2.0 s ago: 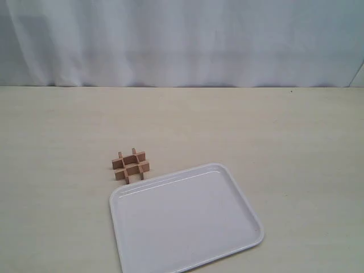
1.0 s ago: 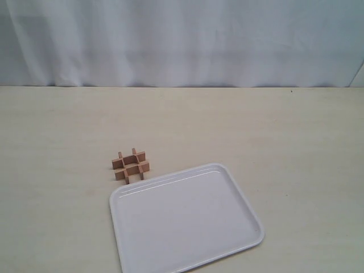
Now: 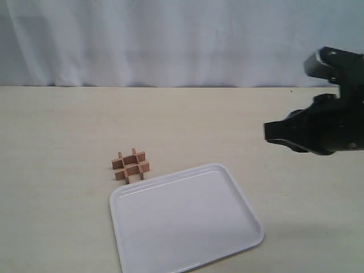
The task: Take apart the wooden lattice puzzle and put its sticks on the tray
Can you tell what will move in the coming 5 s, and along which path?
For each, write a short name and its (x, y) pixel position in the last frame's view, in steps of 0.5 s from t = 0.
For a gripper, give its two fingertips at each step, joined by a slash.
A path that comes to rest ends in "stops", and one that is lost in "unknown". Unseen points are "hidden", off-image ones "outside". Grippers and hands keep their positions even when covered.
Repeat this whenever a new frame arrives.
notched wooden stick: (133, 171) (133, 171) (133, 171) (133, 171) (133, 171) (140, 167) (150, 162) (154, 160) stops
notched wooden stick: (129, 160) (129, 160) (129, 160) (129, 160) (129, 160) (136, 157) (146, 152) (150, 150) stops
notched wooden stick: (138, 164) (138, 164) (138, 164) (138, 164) (138, 164) (145, 161) (155, 156) (159, 154) stops
notched wooden stick: (124, 168) (124, 168) (124, 168) (124, 168) (124, 168) (131, 164) (141, 159) (145, 157) stops
robot's right gripper: (272, 136)/(274, 135) (169, 170)/(171, 169) (146, 176)/(161, 171) (135, 179)/(151, 173) (139, 180)/(149, 176) (145, 174)/(148, 173) (161, 166)/(164, 165) (161, 163)/(164, 163) (163, 168)/(166, 167) (158, 160)/(174, 156) (174, 146)/(189, 141)

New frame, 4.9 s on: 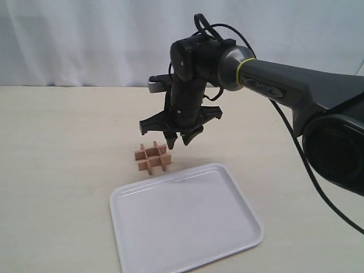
notched wooden stick: (155, 163) (155, 163) (155, 163) (155, 163) (155, 163) (154, 163) (154, 161) (155, 152) (164, 145) (179, 167) (189, 183)
robot's right gripper: (170, 147)/(186, 143) (182, 151)/(185, 137) (179, 157)/(176, 143) (176, 166)/(173, 153) (172, 168)/(169, 154) (171, 163)/(170, 158) (170, 162)/(170, 159) (171, 155)/(171, 152) (193, 163)/(192, 160) (205, 185)/(205, 182) (206, 187)/(206, 183)

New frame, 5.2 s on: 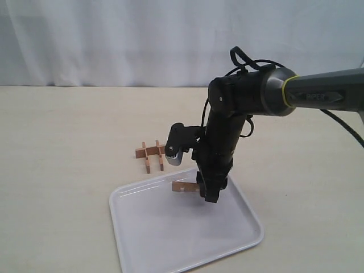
notched wooden stick: (152, 151) (152, 151) (152, 151) (152, 151) (152, 151) (152, 151) (153, 152) (154, 153) (154, 145) (161, 122) (175, 153)
robot's right gripper: (205, 197)/(207, 179) (190, 167)/(198, 147) (190, 150)/(195, 136) (183, 152)/(184, 139) (171, 150)/(171, 136) (167, 154)/(167, 141) (169, 156)/(169, 153) (170, 157)/(169, 154) (171, 151)/(171, 149) (178, 124)/(178, 122) (184, 158)/(184, 155)

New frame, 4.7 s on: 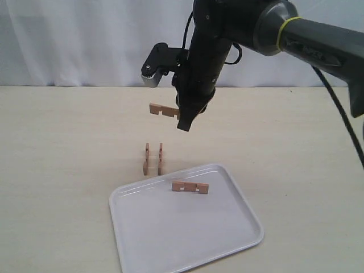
notched wooden stick: (167, 111) (180, 181) (181, 198) (179, 201) (177, 205) stops
robot's right gripper: (184, 122)/(185, 119) (200, 190)/(201, 187) (196, 206)/(197, 203) (194, 215)/(196, 206) (190, 215)/(196, 190) (176, 192)/(184, 168) (149, 179)/(165, 160) (152, 156)/(174, 147) (153, 158)/(174, 154) (155, 160)/(170, 157) (162, 165)/(165, 164)

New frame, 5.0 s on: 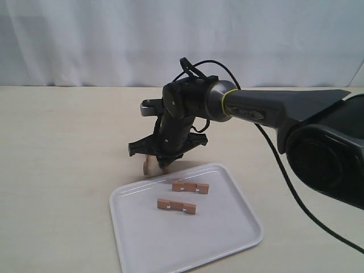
notched wooden stick: (163, 159) (189, 138) (205, 164) (221, 190) (226, 204) (227, 207) (229, 206) (231, 205) stops
robot's right gripper: (162, 165)/(165, 164) (184, 144)/(187, 143) (210, 167)/(213, 166) (225, 205)/(228, 203) (227, 214)/(230, 213) (219, 210)/(239, 203) (211, 160)/(242, 154) (188, 146)/(217, 143) (169, 142)/(197, 140) (152, 144)/(176, 144) (137, 158)/(156, 155)

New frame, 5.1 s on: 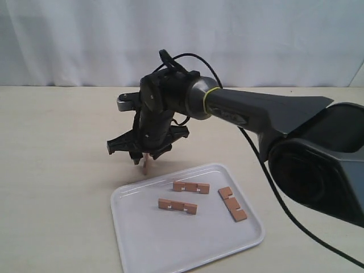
notched wooden stick: (146, 159) (150, 159) (155, 136) (178, 140) (194, 158) (210, 176) (226, 193) (223, 204) (220, 214) (219, 218) (219, 218)
robot's right gripper: (136, 161)/(155, 157) (149, 164)/(152, 163) (152, 142)/(155, 141) (174, 145)/(178, 144) (192, 151)/(195, 149) (210, 173)/(213, 171) (222, 197)/(225, 195) (217, 212)/(220, 211) (210, 228)/(235, 216) (241, 189)/(245, 186) (332, 222)/(335, 222)

